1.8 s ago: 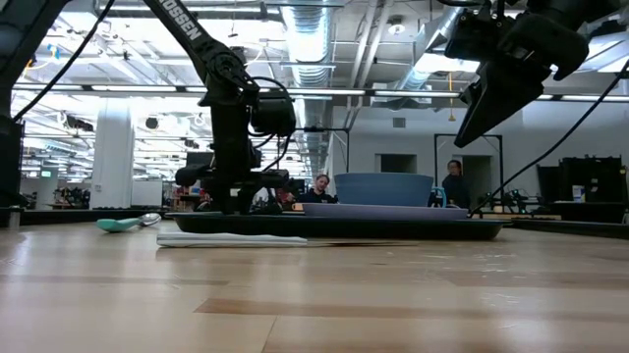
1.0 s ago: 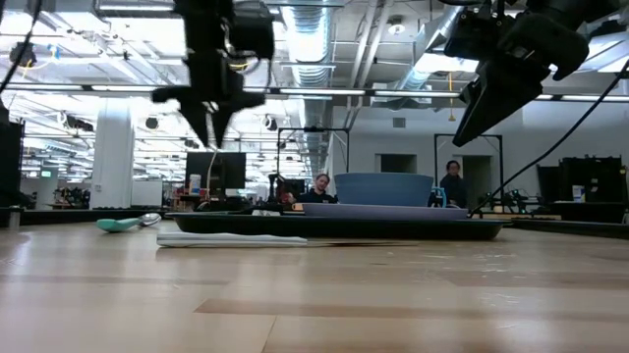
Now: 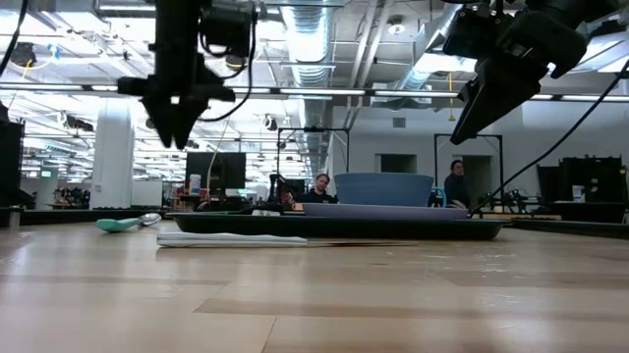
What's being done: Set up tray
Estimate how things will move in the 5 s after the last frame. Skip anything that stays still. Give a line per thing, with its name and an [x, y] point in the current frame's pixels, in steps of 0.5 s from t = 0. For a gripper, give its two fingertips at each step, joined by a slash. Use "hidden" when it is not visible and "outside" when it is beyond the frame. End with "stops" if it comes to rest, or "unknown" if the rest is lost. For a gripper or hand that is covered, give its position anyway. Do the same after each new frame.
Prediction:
spoon with green handle: [129, 223] [129, 223] [129, 223] [129, 223] [129, 223] [129, 223] [127, 223] [125, 223] [122, 224] [170, 185] [219, 167]
robot's left gripper: [171, 149]/[181, 151] [143, 188]/[156, 190] [138, 213]/[151, 214] [133, 213]/[148, 215] [140, 212]/[155, 214] [138, 212]/[154, 214] [126, 236]/[143, 237] [130, 234]/[144, 235] [139, 234]/[143, 235] [177, 195]/[181, 195] [234, 159]/[237, 158]

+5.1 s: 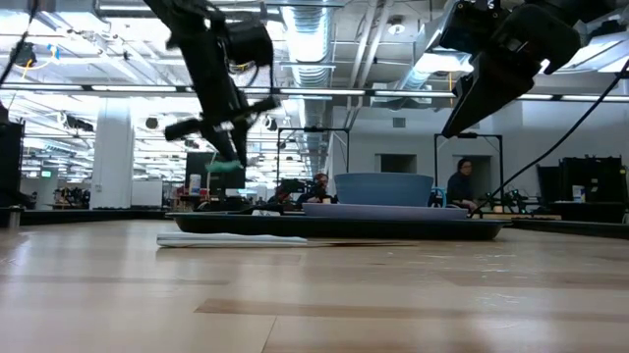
spoon with green handle: [229, 165] [260, 201] [258, 204] [253, 210] [252, 213] [252, 213] [252, 213] hidden hidden hidden hidden
robot's left gripper: [242, 167]/[245, 167] [267, 201]/[270, 200] [256, 205]/[260, 204] [257, 219]/[262, 218] [260, 218]/[264, 217] [258, 216]/[263, 216] [258, 216]/[263, 216] [258, 216]/[264, 216] [258, 217]/[264, 216] [250, 218]/[272, 215] [254, 218]/[277, 214]

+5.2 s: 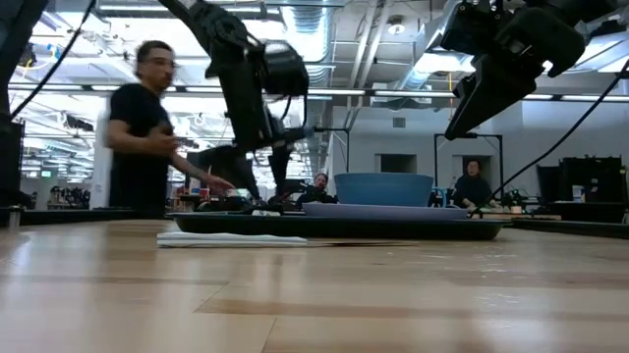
knife with white handle: [280, 241] [280, 241] [280, 241] [277, 241] [272, 240] [272, 240] [272, 240] [273, 240] [271, 240] [237, 131] [252, 125]
robot's left gripper: [263, 200]/[284, 195] [285, 135]/[299, 126] [319, 89]/[325, 72] [330, 183]/[335, 177] [317, 233]/[321, 232] [297, 241]/[300, 239] [263, 250]/[263, 249] [261, 251]/[263, 252] [275, 246]/[275, 246] [262, 137]/[263, 136] [263, 120]/[265, 119]
robot's right gripper: [456, 133]/[449, 137] [456, 133]/[449, 137] [462, 138]/[454, 141] [466, 141]/[459, 145] stops

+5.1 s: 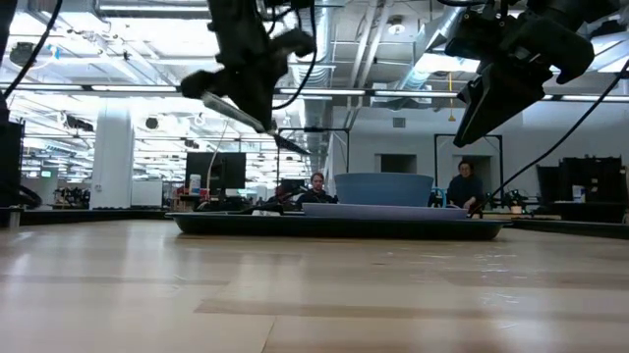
knife with white handle: [255, 124] [255, 140] [269, 192] [274, 202] [273, 207] [277, 212] stops
robot's left gripper: [266, 129]/[268, 128] [264, 146]/[266, 145] [280, 198]/[282, 198] [285, 201]/[287, 200] [283, 205]/[285, 205] [284, 220]/[286, 220] [283, 223]/[288, 223] [278, 223]/[291, 222] [279, 226]/[295, 224] [279, 225]/[295, 224] [276, 206]/[293, 206]
robot's right gripper: [466, 141]/[458, 145] [466, 141]/[458, 145] [467, 142]/[459, 145] [467, 142]/[459, 145] [473, 153]/[465, 155] [479, 161]/[470, 163] stops

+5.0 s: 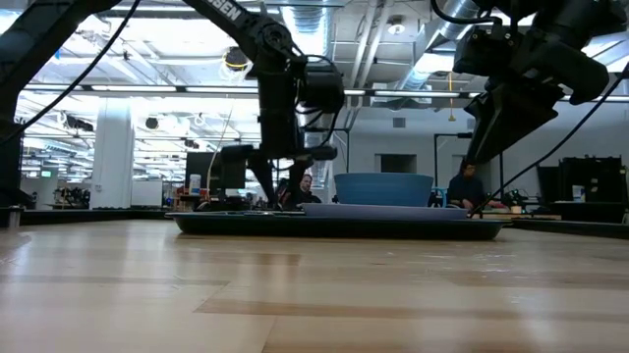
robot's left gripper: [276, 206]/[293, 206] [258, 134]/[272, 138] outside outside [182, 61]/[184, 56] [165, 69]/[164, 66] [152, 75]/[149, 71] [158, 85]/[157, 82] [156, 85]/[154, 83] [158, 90]/[157, 88] [158, 90]/[157, 88]
robot's right gripper: [479, 161]/[470, 162] [476, 158]/[466, 160] [440, 126]/[434, 130] [426, 133]/[425, 134] [436, 92]/[431, 102] outside [567, 26]/[544, 43] [536, 67]/[522, 80] [504, 106]/[502, 111] [503, 113]/[501, 118] [502, 102]/[500, 108]

